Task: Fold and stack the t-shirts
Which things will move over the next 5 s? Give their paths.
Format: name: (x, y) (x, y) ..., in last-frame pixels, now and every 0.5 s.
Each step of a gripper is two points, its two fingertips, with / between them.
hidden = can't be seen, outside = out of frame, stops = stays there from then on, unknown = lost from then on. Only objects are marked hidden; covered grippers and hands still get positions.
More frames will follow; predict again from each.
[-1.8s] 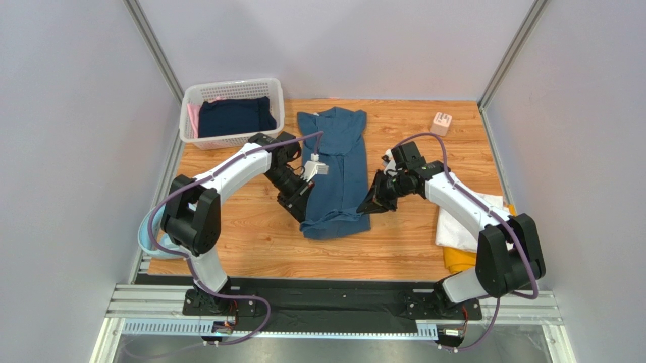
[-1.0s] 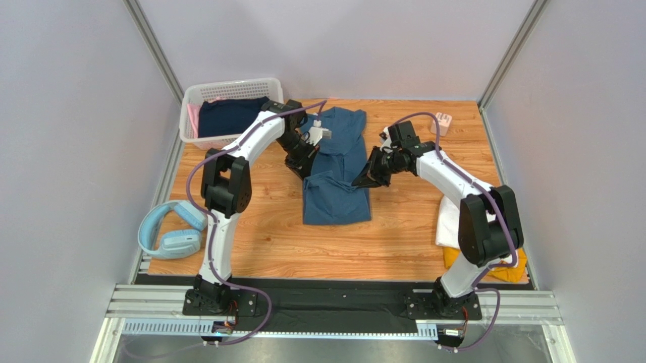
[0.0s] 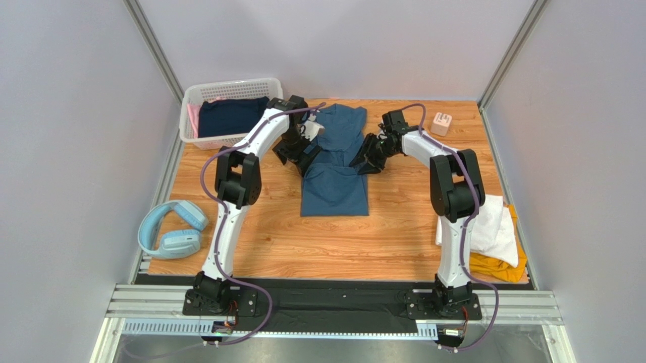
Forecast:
blue t-shirt: (335, 162) (335, 162) (331, 160) (326, 157) (359, 160) (361, 160) (358, 161) (357, 157) (363, 146) (359, 154) (357, 158)
robot's left gripper: (286, 164)/(304, 176) (294, 146)/(311, 161) (318, 193)/(330, 205) (324, 201)/(335, 215) (311, 211)/(321, 228) (312, 205)/(322, 223) (327, 191)/(337, 207) (323, 196)/(334, 211) (320, 199)/(330, 214) (322, 177)/(334, 193) (320, 189)/(332, 204)
robot's right gripper: (351, 165)/(359, 172) (358, 147)/(370, 158) (322, 167)/(330, 176) (319, 166)/(327, 174) (348, 167)/(358, 175) (323, 158)/(333, 165) (322, 163)/(331, 171) (322, 154)/(330, 162) (325, 142)/(330, 150) (324, 153)/(330, 161) (323, 158)/(329, 165)

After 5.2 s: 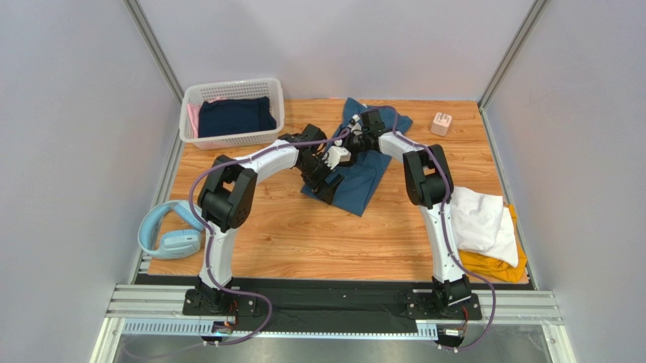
blue t-shirt: (356, 158) (354, 163) (346, 171) (340, 178) (343, 178) (344, 177) (344, 177) (344, 178) (344, 178) (341, 180) (337, 183)
robot's left gripper: (319, 189)/(332, 204) (319, 190)/(331, 205) (311, 210)/(323, 225) (306, 195)/(318, 213) (292, 220)/(305, 236) (293, 220)/(307, 235) (297, 218)/(309, 229) (288, 214)/(301, 227) (293, 217)/(304, 229) (300, 229)/(302, 231) (300, 236)/(300, 236)
robot's right gripper: (323, 157)/(328, 164) (326, 136)/(331, 143) (352, 126)/(359, 135) (358, 227)/(368, 233) (354, 234)/(363, 239) (346, 236)/(354, 241) (349, 240)/(351, 242) stops

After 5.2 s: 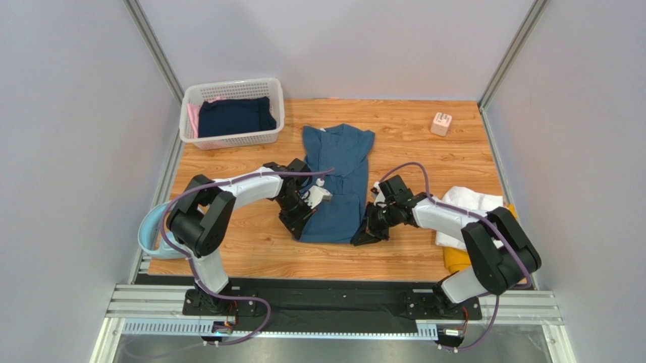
blue t-shirt: (335, 185) (336, 197) (335, 197) (335, 188) (333, 185) (328, 175) (327, 173) (327, 172) (328, 170) (331, 161) (333, 161)
robot's left gripper: (298, 238)/(298, 238) (293, 243)/(293, 243) (289, 243)/(289, 243) (298, 200)/(298, 200) (307, 175)/(307, 175) (305, 166)/(305, 166) (287, 147)/(304, 158) (290, 156)/(308, 174) (280, 163)/(299, 180) (280, 168)/(298, 186) (283, 172)/(301, 188)
robot's right gripper: (353, 243)/(353, 243) (355, 254)/(356, 254) (355, 259)/(355, 259) (362, 213)/(363, 213) (361, 188)/(361, 188) (352, 167)/(352, 167) (347, 156)/(357, 165) (352, 131)/(368, 141) (308, 164)/(322, 171) (317, 139)/(323, 151) (294, 122)/(296, 134)

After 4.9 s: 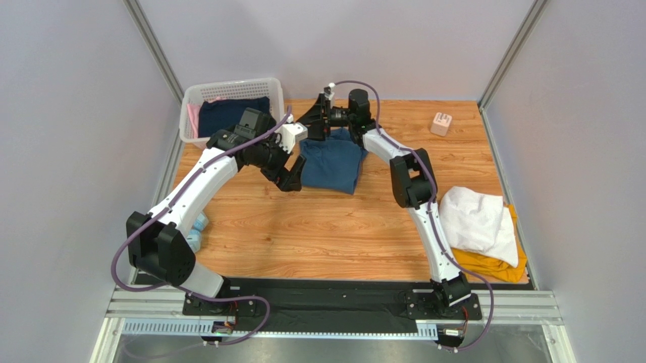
robot's left gripper: (284, 172)/(301, 189) (281, 171)/(298, 188) (278, 172)/(296, 189) (271, 176)/(289, 195) (269, 179)/(287, 197) (267, 181)/(285, 200) (266, 181)/(285, 200) (260, 178)/(279, 198) (247, 180)/(269, 200) stops
robot's right gripper: (298, 122)/(300, 134) (306, 134)/(309, 147) (319, 119)/(325, 133) (341, 150)/(347, 165) (333, 152)/(345, 164) (330, 191)/(343, 204) (324, 154)/(335, 167) (325, 176)/(338, 191) (353, 157)/(367, 171) (369, 162)/(383, 180) (380, 144)/(398, 158)

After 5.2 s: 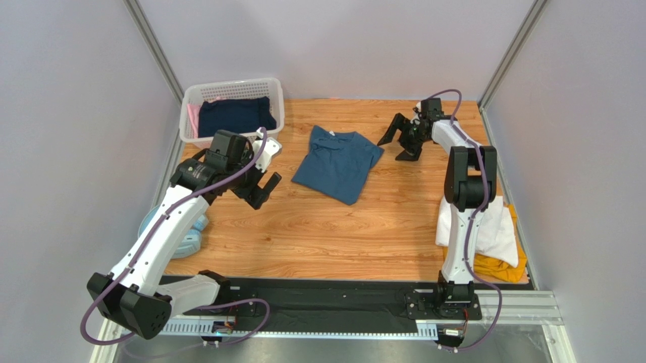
blue t-shirt: (336, 165) (336, 165) (317, 172) (310, 174) (305, 175) (302, 176) (297, 179) (313, 180) (373, 180) (417, 182) (435, 181)
robot's left gripper: (245, 178)/(267, 198) (247, 178)/(269, 198) (248, 175)/(270, 194) (249, 174)/(271, 193) (272, 180)/(289, 193) (276, 175)/(292, 188) (281, 178)/(297, 192) (278, 176)/(295, 190) (248, 161)/(270, 177) (242, 169)/(265, 186) (240, 171)/(263, 188)
robot's right gripper: (379, 145)/(397, 158) (366, 142)/(380, 156) (336, 164)/(351, 175) (333, 174)/(344, 181) (330, 176)/(342, 183) (326, 178)/(339, 185) (323, 186)/(330, 190) (330, 187)/(330, 187) (389, 163)/(389, 163) (430, 176)/(430, 176) (453, 165)/(453, 165)

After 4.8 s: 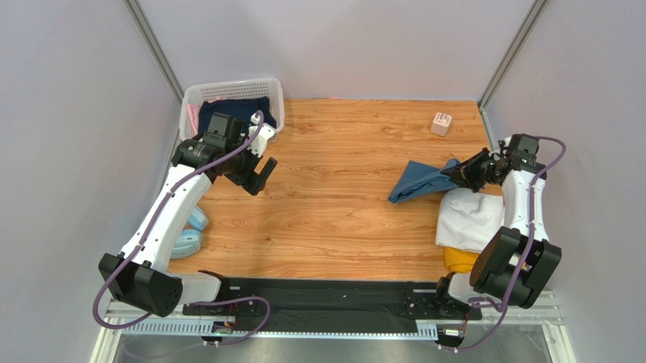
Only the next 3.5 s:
blue t-shirt: (426, 179) (448, 183) (459, 199) (464, 212) (464, 214) stops
robot's left gripper: (240, 170)/(263, 187) (237, 171)/(260, 188) (227, 174)/(251, 193) (225, 175)/(249, 195) (225, 179)/(249, 199) (227, 178)/(251, 198) stops
robot's right gripper: (444, 174)/(444, 175) (461, 166)/(461, 167) (473, 209)/(473, 210) (489, 218)/(497, 246) (469, 172)/(474, 203) (462, 205)/(469, 235) (470, 194)/(478, 225) (424, 141)/(439, 161)

